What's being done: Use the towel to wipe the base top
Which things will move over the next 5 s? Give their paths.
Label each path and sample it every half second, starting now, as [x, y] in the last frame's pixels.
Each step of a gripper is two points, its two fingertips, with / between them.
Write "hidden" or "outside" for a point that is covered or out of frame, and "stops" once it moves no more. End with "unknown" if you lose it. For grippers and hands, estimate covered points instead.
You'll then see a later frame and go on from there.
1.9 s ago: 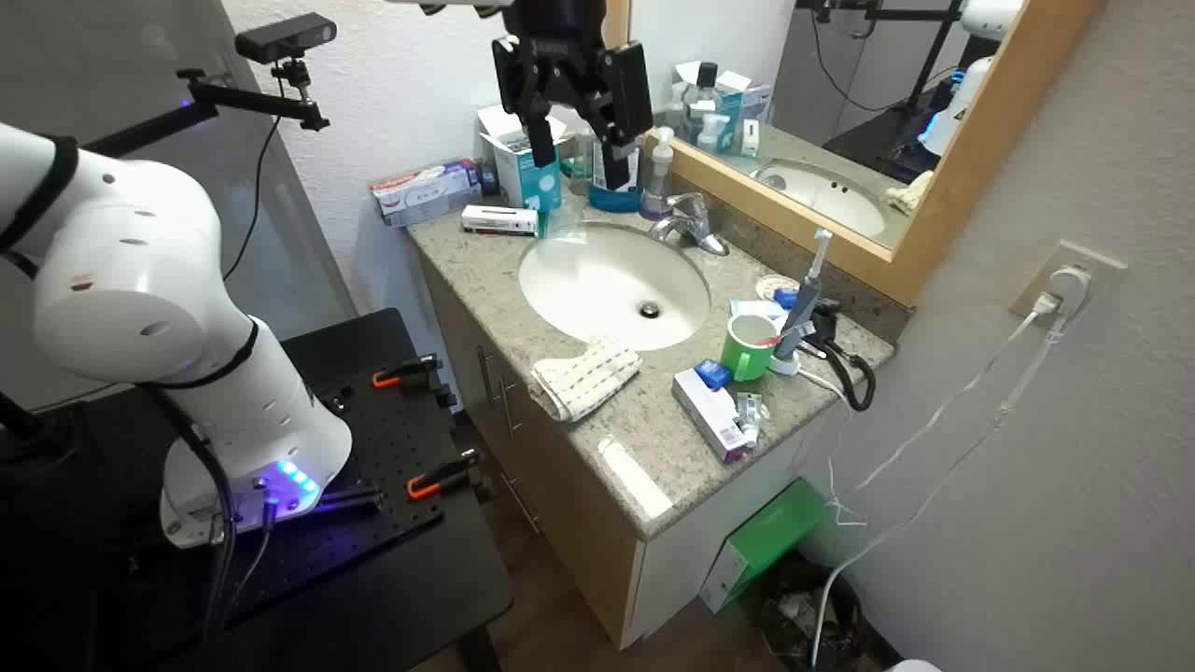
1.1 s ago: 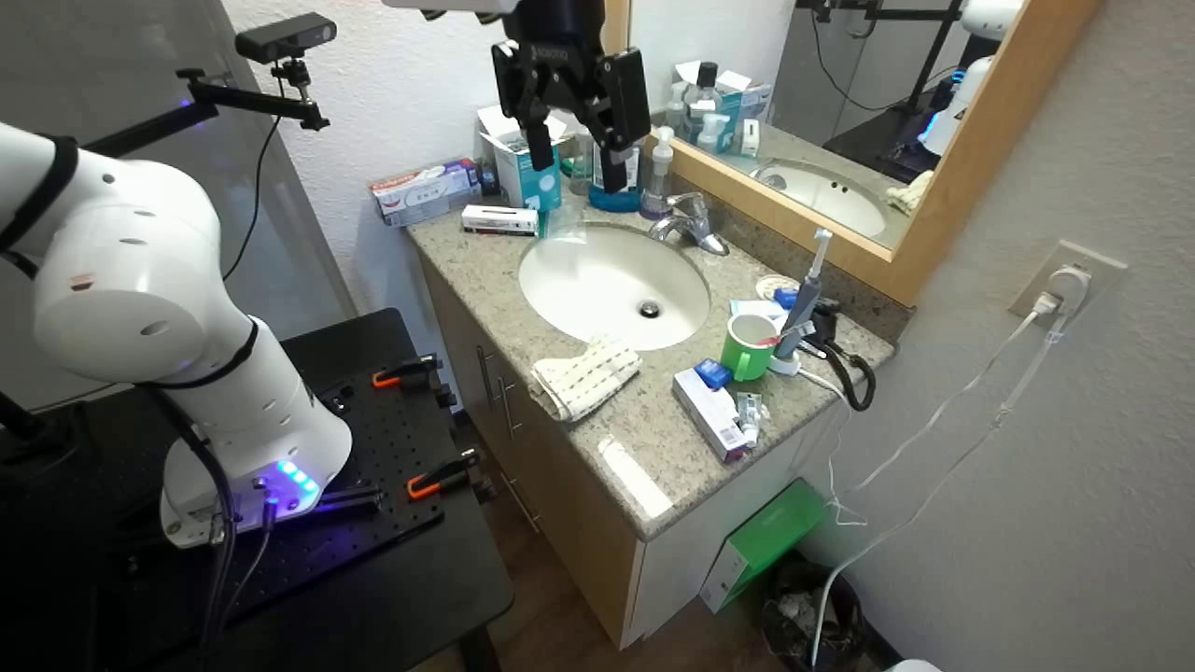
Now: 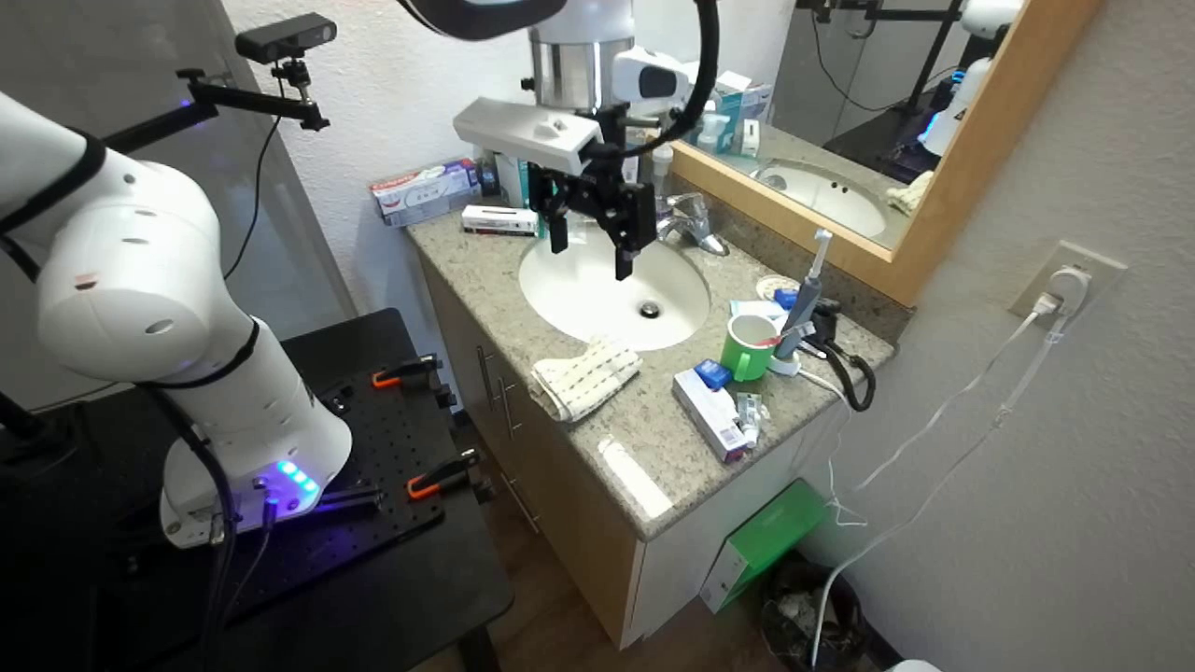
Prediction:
gripper: [624, 272]/[564, 249] [627, 282]/[568, 259] [599, 309]/[545, 281] [583, 344]/[535, 312] [594, 362]/[547, 332] [589, 384]/[543, 357] [591, 395]/[545, 370] [595, 388]/[549, 365] [596, 387]/[550, 364] [607, 378]/[561, 357] [607, 368]/[561, 347]

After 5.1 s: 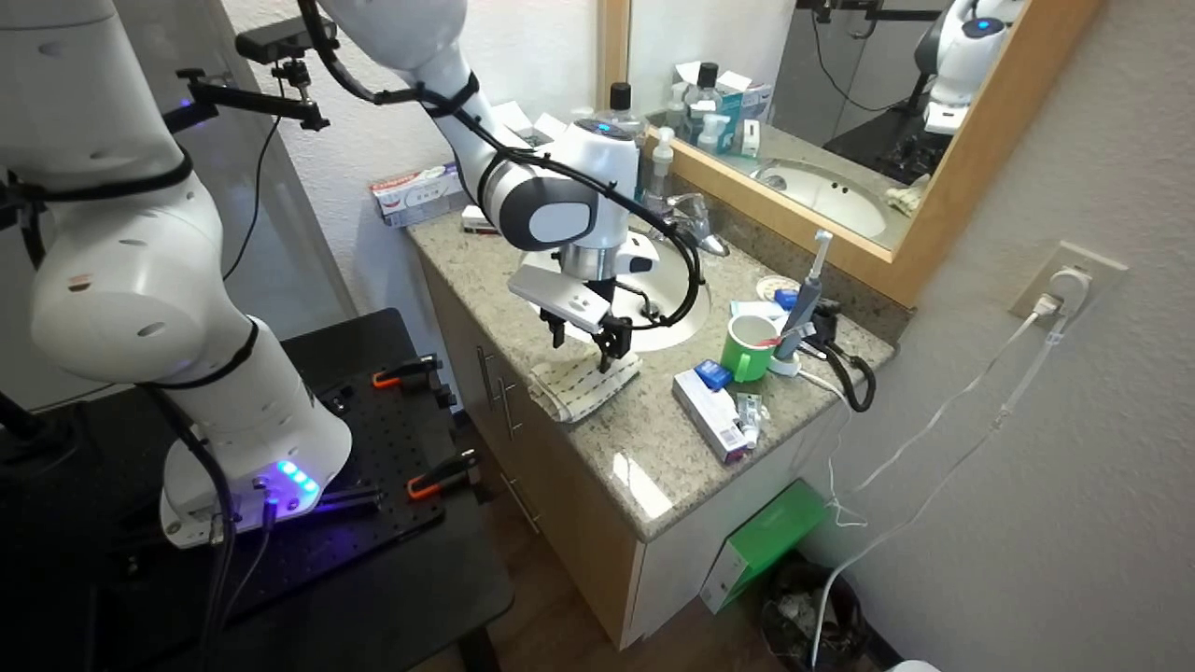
white patterned towel: [584, 379] [583, 379] [586, 382] [594, 387] [603, 392] [616, 407] [630, 423] [642, 437] [645, 438] stops
gripper: [606, 368]/[561, 346] [602, 370]/[583, 357] [603, 373]/[599, 370] [613, 379]/[610, 376] [620, 387]/[616, 384] [627, 399]/[623, 396] [645, 416]/[642, 412] [660, 428]/[656, 425] [662, 429]/[659, 426] stops

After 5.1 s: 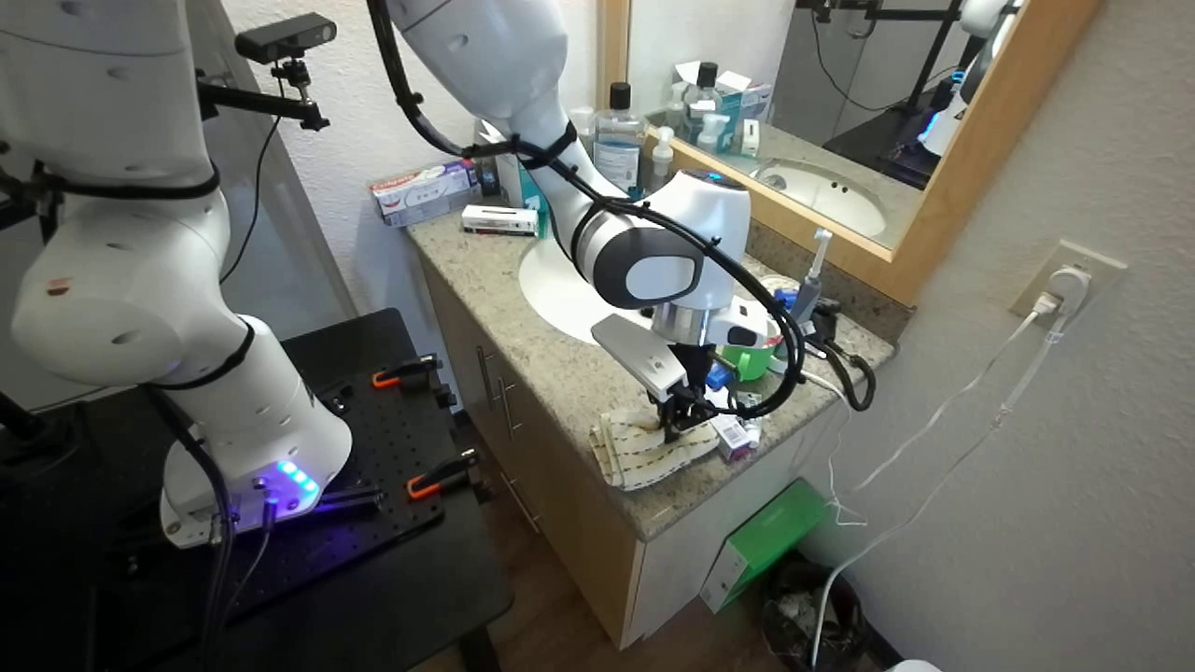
white patterned towel: [654, 446] [665, 461] [663, 457] [658, 452] [646, 443] [629, 433] [626, 429] [621, 415] [615, 406] [609, 400] [602, 395]
gripper: [671, 438]/[668, 435] [684, 454]/[680, 451] [680, 450]/[677, 446] [674, 443]/[670, 439] [665, 432]/[661, 429] [644, 421]/[640, 419] [644, 421]/[640, 418] [638, 406]/[634, 403] [632, 400]/[628, 397] [615, 390]/[611, 387] [610, 386]/[606, 384]

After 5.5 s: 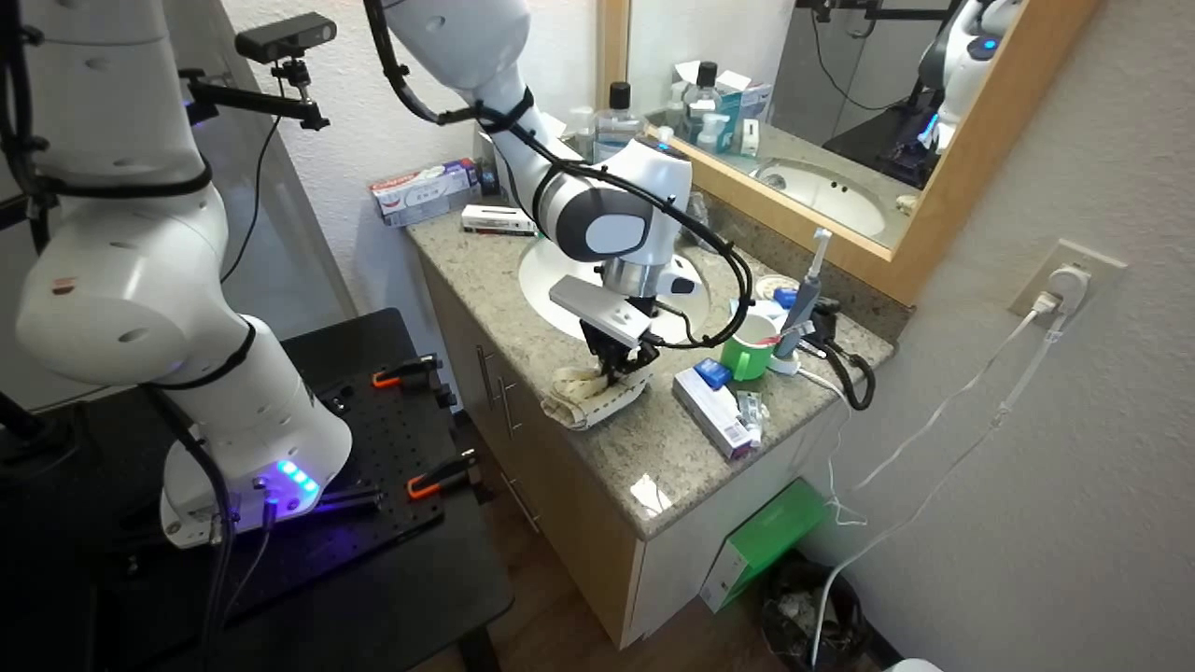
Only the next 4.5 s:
white patterned towel: [596, 390] [583, 376] [567, 363] [553, 355] [553, 355] [546, 348] [545, 347] [544, 355] stops
gripper: [612, 384]/[607, 381] [602, 369]/[597, 366] [583, 357]/[579, 355] [567, 349]/[563, 347] [568, 348]/[564, 346] [562, 342]/[558, 340] [562, 341]/[557, 339] [564, 348]/[535, 335] [553, 352]/[508, 331] [546, 339]/[499, 321]

